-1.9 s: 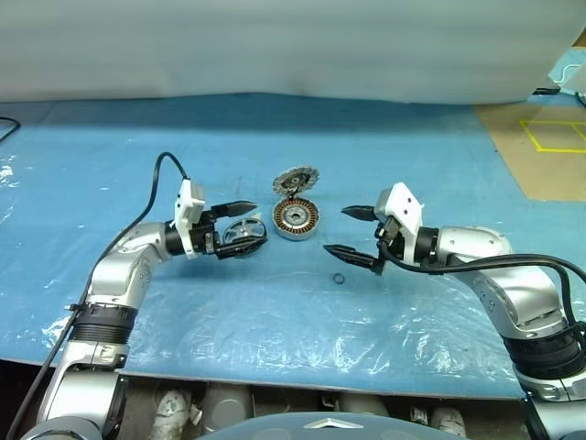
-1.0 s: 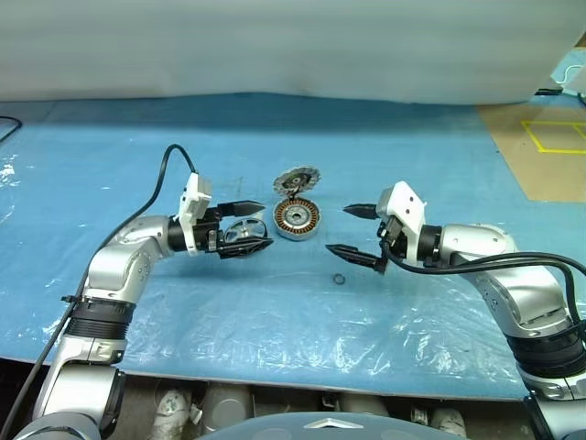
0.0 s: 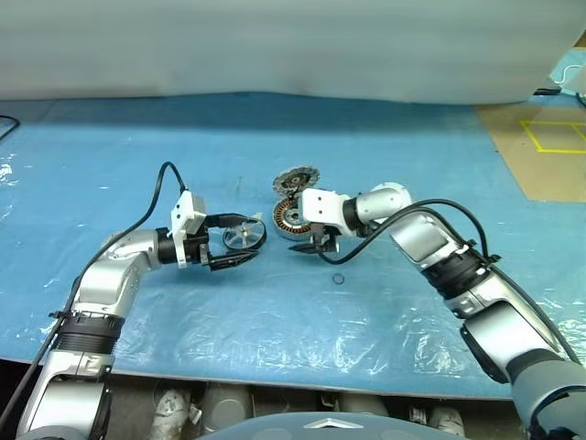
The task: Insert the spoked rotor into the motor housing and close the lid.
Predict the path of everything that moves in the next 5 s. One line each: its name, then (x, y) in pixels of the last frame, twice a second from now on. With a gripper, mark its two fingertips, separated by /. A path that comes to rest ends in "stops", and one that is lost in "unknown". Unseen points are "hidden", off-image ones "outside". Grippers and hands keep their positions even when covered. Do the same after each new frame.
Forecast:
motor housing with copper coils: (296, 219) (296, 219) (296, 219) (295, 218) (295, 217) (293, 233) (303, 262) (300, 268) (292, 268) stops
round silver motor lid: (296, 181) (296, 181) (296, 180) (296, 179) (296, 178) (294, 192) (305, 218) (304, 224) (300, 226) stops
left gripper: (251, 219)/(259, 252) (245, 223)/(256, 257) (246, 224)/(258, 259) (251, 223)/(263, 258) (256, 221)/(268, 257) (260, 223)/(272, 258) (262, 235)/(274, 270) (266, 238)/(277, 273) (266, 236)/(277, 270) (267, 235)/(279, 270) (273, 246)/(280, 287)
right gripper: (293, 214)/(287, 248) (294, 215)/(295, 252) (297, 217)/(300, 251) (299, 217)/(300, 244) (301, 218)/(301, 237) (301, 234)/(301, 252) (311, 263)/(312, 282) (306, 265)/(308, 292) (300, 258)/(302, 297) (301, 252)/(302, 296) (326, 254)/(314, 293)

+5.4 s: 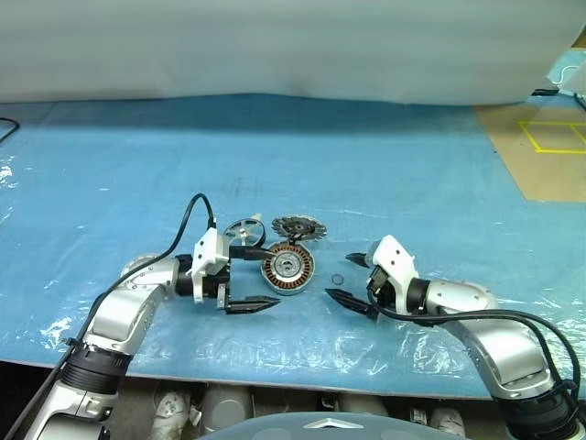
small dark ring washer: (338, 279) (339, 277) (343, 278) (325, 268) (299, 258) (290, 260) (289, 261) (286, 262) (287, 263) (289, 263) (292, 263)
left gripper: (277, 255)/(281, 300) (279, 251)/(284, 296) (280, 250)/(286, 295) (279, 252)/(284, 298) (270, 254)/(277, 299) (262, 249)/(269, 294) (263, 249)/(271, 293) stops
right gripper: (345, 257)/(324, 290) (344, 266)/(330, 285) (344, 270)/(336, 281) (326, 261)/(320, 272) (300, 251)/(296, 263) (291, 253)/(287, 265) (288, 254)/(285, 267) (284, 255)/(280, 268) (285, 256)/(282, 269) (287, 256)/(285, 269) (290, 256)/(289, 269)

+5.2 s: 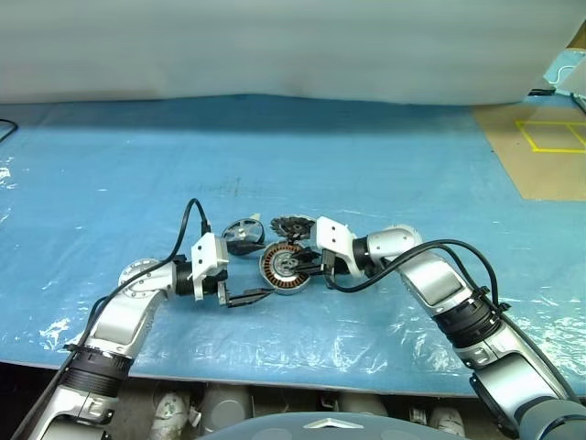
right gripper: (291, 256)/(290, 269) (293, 256)/(292, 269) (293, 256)/(292, 269) (289, 255)/(288, 269) (286, 255)/(284, 269) (283, 255)/(281, 269) (287, 243)/(285, 276) (283, 235)/(279, 267) (280, 252)/(280, 258) stops

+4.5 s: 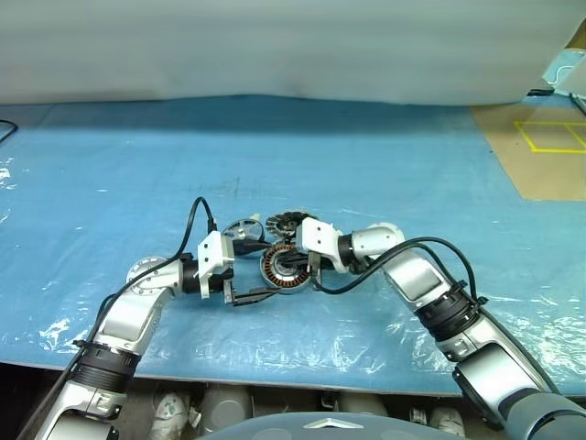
motor housing with copper coils: (286, 268) (286, 268) (286, 268) (289, 268) (289, 268) (292, 268) (292, 268) (292, 268) (292, 268) (294, 268) (298, 268)
round silver motor lid: (292, 225) (292, 225) (293, 225) (296, 225) (296, 225) (299, 225) (299, 225) (299, 225) (299, 225) (301, 225) (305, 225)
spoked rotor: (244, 236) (244, 236) (244, 236) (244, 236) (244, 236) (247, 235) (247, 235) (248, 237) (248, 239) (252, 246) (253, 282)
left gripper: (273, 245)/(281, 289) (275, 242)/(283, 287) (269, 236)/(279, 279) (233, 209)/(248, 243) (243, 206)/(249, 241) (249, 211)/(252, 247) (251, 206)/(250, 230) (253, 217)/(248, 240) (254, 228)/(244, 252) (255, 236)/(249, 252) (251, 268)/(247, 291)
right gripper: (277, 257)/(277, 262) (279, 256)/(280, 262) (283, 259)/(284, 265) (296, 247)/(296, 254) (325, 240)/(326, 245) (337, 231)/(337, 236) (340, 234)/(340, 238) (340, 234)/(341, 239) (342, 235)/(342, 239) (345, 234)/(346, 238) (344, 259)/(344, 264)

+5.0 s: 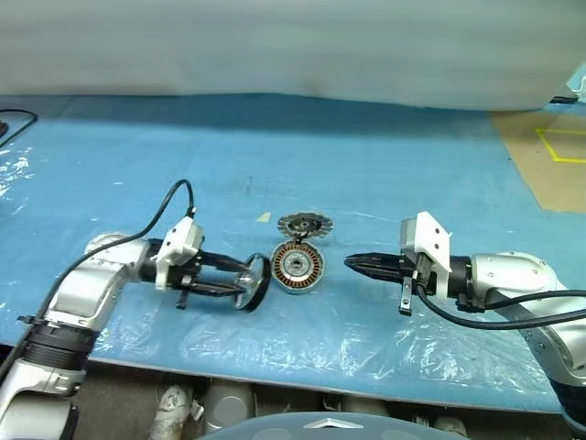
motor housing with copper coils: (298, 268) (293, 268) (293, 268) (293, 268) (293, 268) (293, 268) (293, 268) (292, 267) (290, 267) stops
round silver motor lid: (305, 225) (299, 225) (299, 225) (299, 225) (299, 225) (299, 225) (299, 225) (297, 225) (294, 225) (290, 225) (289, 224)
spoked rotor: (253, 282) (279, 266) (285, 264) (290, 261) (286, 257) (288, 257) (292, 263) (292, 264) (289, 264) stops
left gripper: (251, 268)/(247, 291) (278, 255)/(276, 274) (284, 253)/(282, 271) (288, 249)/(285, 267) (285, 245)/(280, 262) (288, 245)/(283, 263) (288, 231)/(282, 261) (282, 225)/(279, 256) (268, 233)/(270, 262) (254, 241)/(261, 268) (251, 245)/(259, 273)
right gripper: (344, 259)/(344, 264) (341, 272)/(341, 277) (341, 268)/(342, 273) (344, 267)/(344, 271) (347, 267)/(347, 271) (349, 266)/(349, 271) (350, 262)/(350, 266) (333, 260)/(333, 264) (304, 259)/(305, 264) (276, 258)/(277, 263) (330, 208)/(330, 212)

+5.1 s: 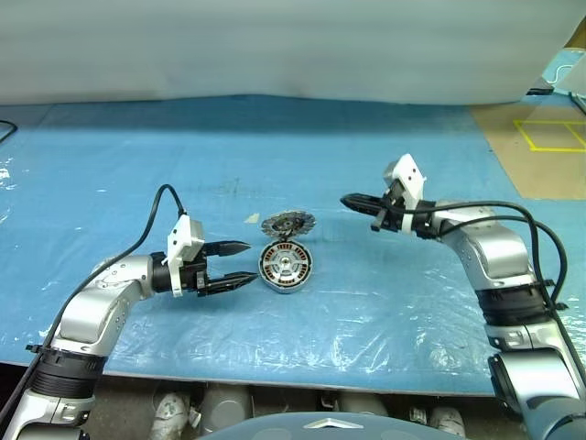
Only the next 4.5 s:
round silver motor lid: (288, 224) (291, 225) (291, 243) (290, 262) (291, 262) (291, 261) (288, 261) stops
left gripper: (251, 246)/(259, 274) (246, 261)/(254, 290) (245, 257)/(253, 286) (245, 251)/(253, 280) (249, 256)/(256, 286) (252, 260)/(258, 291) (251, 260)/(257, 291) (251, 260)/(257, 291) (251, 258)/(258, 289) (254, 249)/(261, 273)
right gripper: (341, 198)/(341, 202) (285, 193)/(285, 198) (288, 227)/(289, 232) (290, 255)/(291, 259) (292, 243)/(289, 267) (292, 235)/(287, 274) (288, 241)/(285, 275) stops

